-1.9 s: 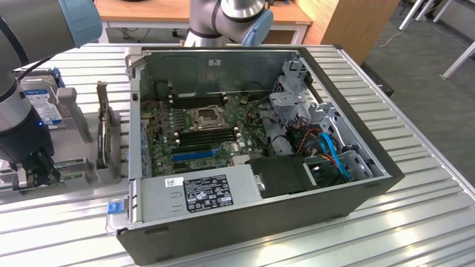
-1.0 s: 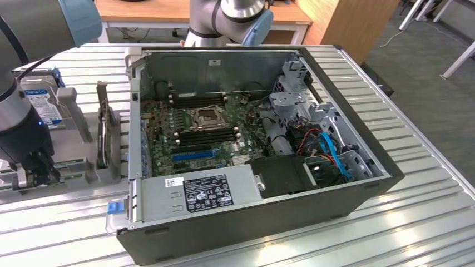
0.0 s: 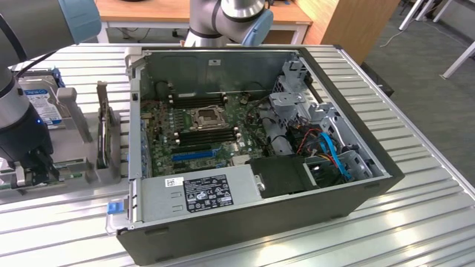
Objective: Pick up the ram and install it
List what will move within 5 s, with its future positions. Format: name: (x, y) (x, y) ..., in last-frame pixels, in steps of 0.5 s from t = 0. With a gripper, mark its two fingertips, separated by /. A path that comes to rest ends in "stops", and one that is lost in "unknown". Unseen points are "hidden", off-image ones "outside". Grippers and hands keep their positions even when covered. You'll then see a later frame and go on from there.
green RAM stick: (48, 181) (48, 181) (48, 181) (48, 181) (48, 181) (47, 180) (46, 179) (45, 178) (43, 176) (40, 174) (37, 171)
gripper: (52, 178)/(52, 179) (52, 178)/(52, 178) (52, 178)/(52, 178) (52, 178)/(52, 178) (52, 178)/(52, 178) (52, 177)/(52, 178) (51, 176)/(51, 177) (50, 174)/(50, 175) (48, 172)/(48, 173) (46, 169)/(46, 170) (44, 165)/(43, 166)

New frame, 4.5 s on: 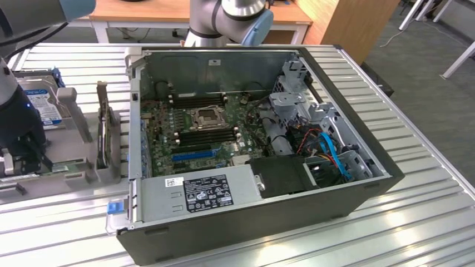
green RAM stick: (40, 174) (37, 171) (34, 168) (31, 164) (28, 161) (26, 157) (22, 152) (19, 148) (17, 144) (14, 141) (12, 137)
gripper: (46, 169)/(46, 170) (44, 165)/(43, 166) (41, 162)/(41, 162) (38, 158)/(38, 159) (35, 154)/(35, 155) (33, 151)/(32, 151) (30, 147)/(29, 147) (26, 142)/(26, 143) (24, 138)/(23, 139) (21, 135)/(21, 135) (18, 131)/(18, 131)

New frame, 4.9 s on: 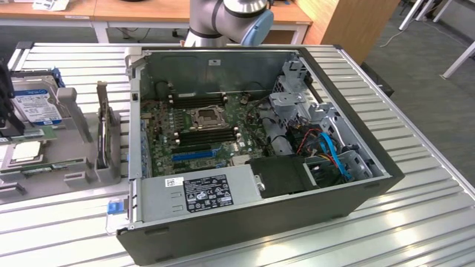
green RAM stick: (13, 138) (10, 134) (6, 129) (3, 125) (2, 122) (1, 118) (0, 115) (0, 113) (0, 110) (0, 108) (0, 106)
gripper: (19, 132)/(18, 132) (16, 128)/(16, 128) (13, 123)/(13, 124) (10, 120)/(10, 120) (7, 116)/(7, 117) (5, 113)/(4, 113) (2, 109)/(2, 110) outside outside outside outside

